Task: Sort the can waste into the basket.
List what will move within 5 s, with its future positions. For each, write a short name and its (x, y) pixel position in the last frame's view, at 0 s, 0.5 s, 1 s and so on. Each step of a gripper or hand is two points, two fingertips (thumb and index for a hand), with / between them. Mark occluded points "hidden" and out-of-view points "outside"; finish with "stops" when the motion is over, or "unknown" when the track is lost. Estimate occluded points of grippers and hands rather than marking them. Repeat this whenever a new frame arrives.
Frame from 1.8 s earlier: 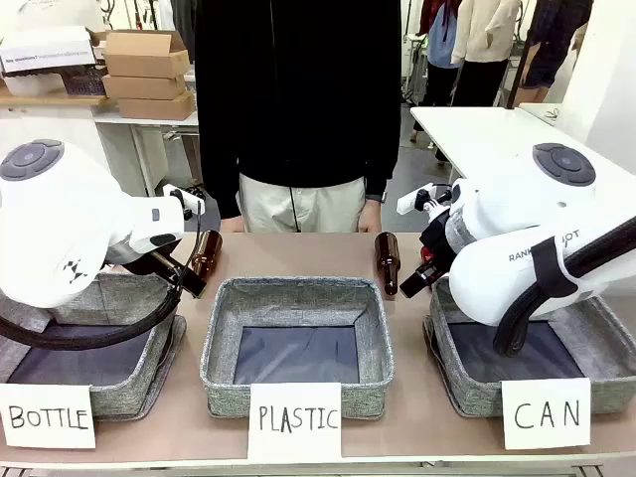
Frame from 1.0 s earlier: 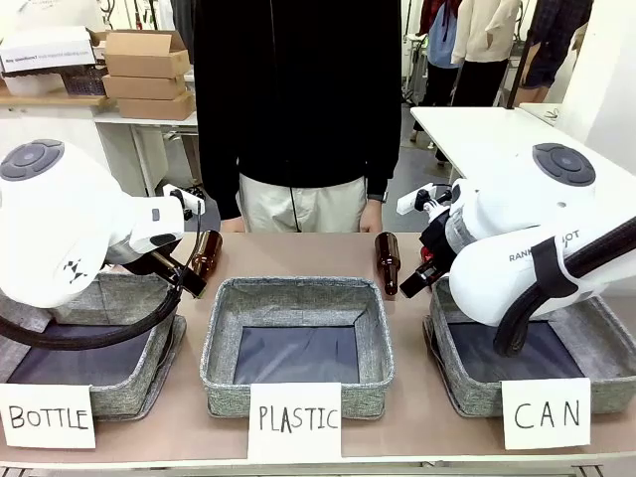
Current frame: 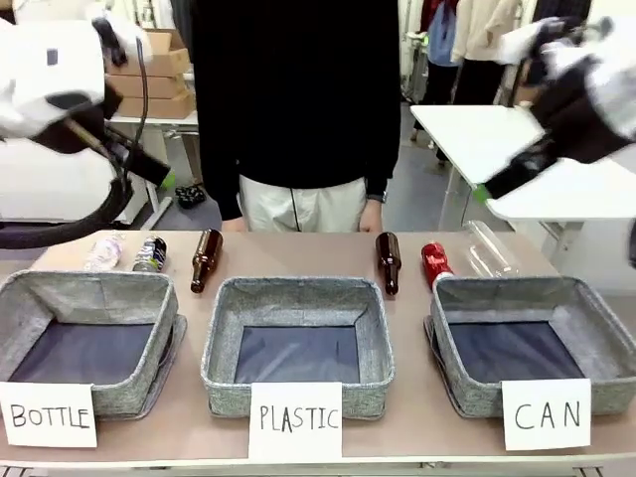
brown glass bottle: (388, 260) (388, 260) (388, 260) (388, 260) (374, 230) (330, 119) (297, 59) (290, 68) (246, 111) (174, 177) (115, 288)
hand on the left: (243, 243)/(236, 255) (244, 243)/(236, 255) (244, 243)/(236, 255) (244, 243)/(236, 255) (243, 243)/(235, 255) (243, 243)/(235, 255) (261, 149)/(261, 158) (279, 79)/(287, 91) (250, 114)/(243, 125) (195, 180)/(159, 183) (145, 280)/(97, 285)
hand on the right: (363, 233)/(371, 242) (364, 222)/(370, 233) (366, 211)/(369, 223) (373, 221)/(388, 231) (362, 225)/(388, 234) (329, 126)/(330, 138) (303, 69)/(291, 83) (295, 73)/(292, 90) (316, 121)/(318, 136) (351, 200)/(357, 209) (365, 230)/(372, 236)
robot's left gripper: (168, 179)/(125, 147) (172, 183)/(130, 153) (116, 117)/(110, 135) (29, 60)/(48, 124) (22, 58)/(47, 123) (23, 61)/(47, 125) (92, 140)/(74, 173) (94, 198)/(53, 209) (5, 101)/outside outside outside
robot's right gripper: (520, 166)/(479, 194) (521, 172)/(480, 199) (552, 145)/(553, 125) (594, 131)/(623, 64) (608, 124)/outside (605, 128)/outside stops

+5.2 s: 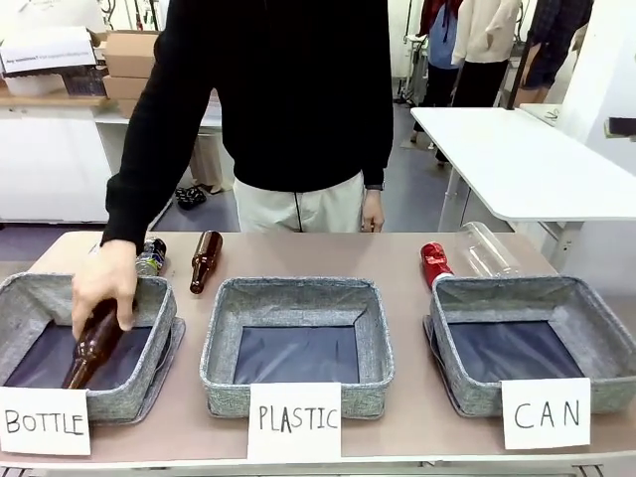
brown glass bottle: (94, 345) (113, 356) stops
large clear plastic bottle: (491, 255) (491, 255) (491, 255) (491, 255) (491, 255) (491, 255) (492, 255) (468, 234) (406, 181) (343, 127) (302, 169)
small water bottle with pink label: (103, 256) (103, 256) (103, 256) (103, 256) (103, 256) (103, 256) (101, 256) (98, 256) (94, 256) (90, 256) (87, 256)
hand on the left: (126, 329)/(78, 338) (127, 271)/(100, 286) (232, 209)/(222, 219) (234, 241)/(225, 253) (235, 241)/(226, 253) (245, 241)/(236, 253) stops
hand on the right: (365, 229)/(372, 235) (359, 229)/(366, 235) (352, 231)/(360, 238) (349, 230)/(357, 237) (355, 226)/(363, 233) (397, 203)/(402, 211) (440, 223)/(460, 226) (449, 232)/(473, 230) (405, 182)/(403, 182) (361, 132)/(333, 134) (323, 164)/(302, 175)
robot's left gripper: outside outside outside outside (114, 225)/(82, 223) (117, 229)/(85, 230) (135, 234)/(102, 236) (156, 250)/(121, 248) (162, 256)/(127, 256) (172, 268)/(138, 269) (170, 272)/(145, 272)

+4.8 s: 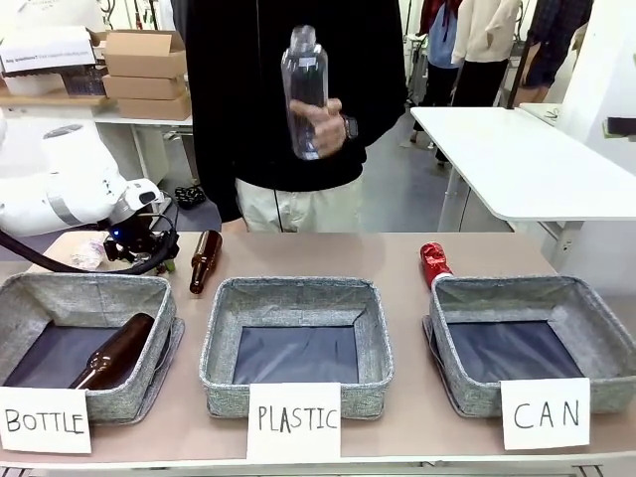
brown glass bottle: (206, 259) (206, 259) (206, 259) (206, 259) (206, 259) hidden hidden hidden hidden (285, 95) (285, 86)
large clear plastic bottle: (306, 95) (296, 279) (301, 342) stops
black and lime Pepsi can: (149, 257) (149, 257) (144, 245) (99, 172) (21, 222) (124, 257) (274, 281) (409, 305) (442, 300) (502, 304) (539, 318)
hand on the left: (245, 241)/(237, 253) (241, 237)/(232, 249) (239, 236)/(230, 248) (239, 240)/(230, 252) (233, 241)/(224, 253) outside outside outside (227, 234)/(202, 248) (269, 149)/(252, 157) (299, 87)/(282, 85)
hand on the right: (335, 102)/(291, 105) (305, 256)/(319, 278) (302, 289)/(330, 322) (346, 240)/(351, 252) (352, 226)/(355, 233) outside outside outside outside (351, 237)/(359, 248) (351, 237)/(359, 248)
robot's left gripper: (163, 274)/(152, 274) (159, 273)/(158, 273) (160, 271)/(155, 271) (130, 185)/(130, 185) (44, 244)/(44, 244) (24, 276)/(24, 276) (179, 275)/(179, 274) (447, 323)/(447, 323) (423, 318)/(423, 318) (544, 317)/(544, 316) (552, 352)/(551, 314)
robot's right gripper: (605, 127)/outside (605, 127)/outside (605, 127)/outside (605, 127)/outside (606, 127)/outside (606, 127)/outside outside outside outside stops

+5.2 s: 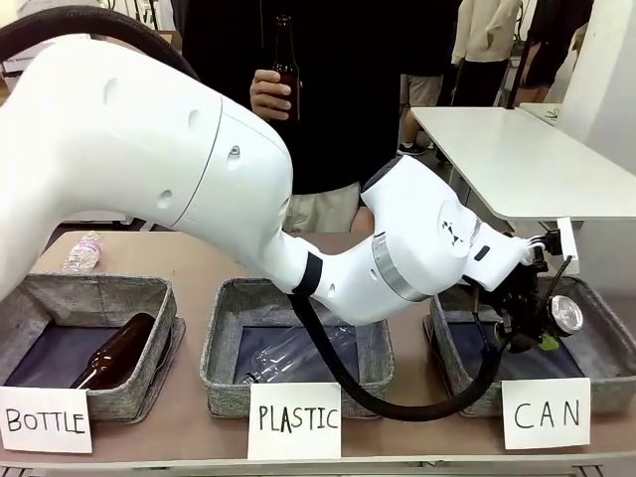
brown glass bottle: (285, 80) (273, 82) hidden hidden (198, 141) (62, 287) (75, 355) stops
black and lime Pepsi can: (541, 324) (535, 341) stops
hand on the left: (300, 83)/(280, 78) (290, 88)/(266, 82) outside outside (221, 139)/(188, 138) (93, 277)/(51, 280) (89, 349)/(46, 356) (196, 195)/(189, 208) (225, 243)/(216, 256) (228, 240)/(219, 252) (223, 223)/(214, 230)
hand on the right: (352, 237)/(360, 248) (351, 238)/(359, 249) (351, 238)/(359, 249) (351, 238)/(359, 249) (350, 238)/(358, 248) (349, 233)/(356, 242) (348, 228)/(355, 234) (342, 231)/(349, 238) (341, 231)/(348, 238) (342, 233)/(349, 241) (346, 235)/(353, 244)
robot's left gripper: (556, 348)/(554, 323) (549, 343)/(546, 301) (500, 316)/(493, 276) (309, 187)/(288, 175) (163, 244)/(119, 244) (146, 262)/(93, 266) (150, 260)/(100, 263) stops
robot's right gripper: outside outside outside outside outside outside outside (552, 173)/(524, 168) (536, 185)/(506, 190) stops

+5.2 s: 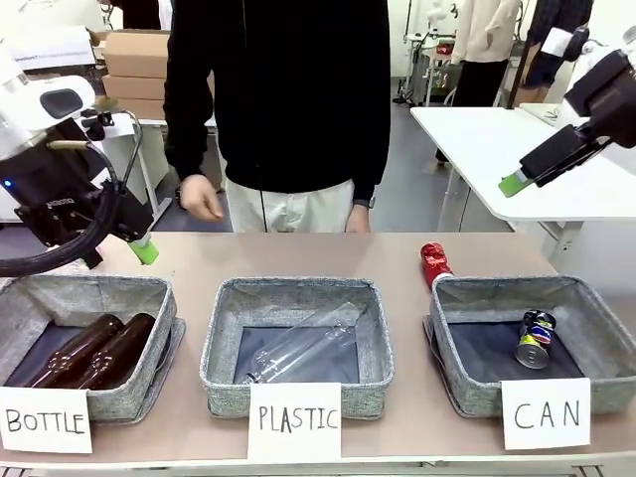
small water bottle with pink label: (82, 256) (82, 256) (146, 213) (209, 169) (257, 175) (248, 341) stops
black and lime Pepsi can: (536, 339) (536, 339) (536, 339) (536, 339) (536, 339) (536, 339) (536, 339) (536, 339) (536, 339) (536, 339) (545, 350)
crushed red can: (436, 266) (436, 266) (436, 266) (436, 266) (437, 266) (442, 266) (447, 259) (474, 234) (533, 281) (554, 305) (529, 322)
hand on the left: (222, 217)/(213, 221) (105, 259)/(78, 256) (167, 212)/(140, 216) (230, 164)/(202, 175) (277, 166)/(249, 183) (266, 299)/(237, 320) (243, 213)/(235, 226) (228, 244)/(219, 257) (232, 244)/(223, 257) (230, 245)/(221, 258) (239, 245)/(230, 258)
robot's right gripper: (533, 183)/(501, 189) (480, 217)/(438, 226) (483, 221)/(442, 230) (458, 251)/(424, 256) (444, 269)/(424, 270) (442, 269)/(428, 270) (444, 268)/(427, 269) (464, 229)/(447, 230) (542, 294)/(539, 302) (536, 301)/(535, 314) (534, 295)/(533, 311)

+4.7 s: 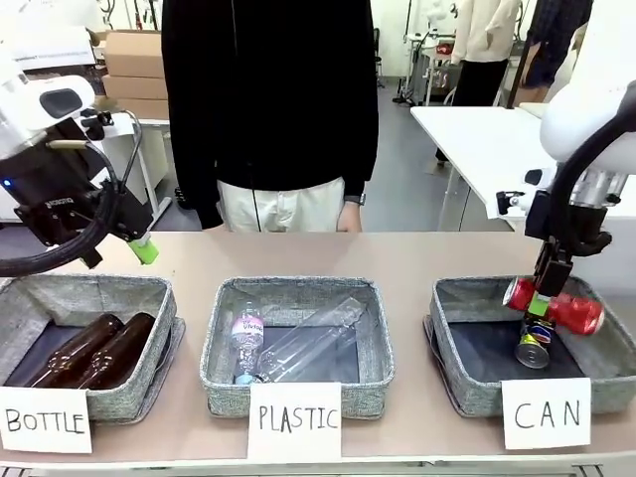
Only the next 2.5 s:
black and lime Pepsi can: (536, 339) (552, 358) (554, 361) stops
crushed red can: (554, 306) (513, 332) (509, 330) (504, 328) stops
hand on the left: (228, 245)/(219, 258) (246, 244)/(237, 257) stops
hand on the right: (339, 233)/(347, 241) (352, 234)/(360, 243) stops
robot's right gripper: (537, 294)/(536, 312) (533, 289)/(531, 307) (517, 270)/(511, 273) (536, 229)/(559, 191) (535, 238)/(553, 205) (537, 238)/(554, 205)

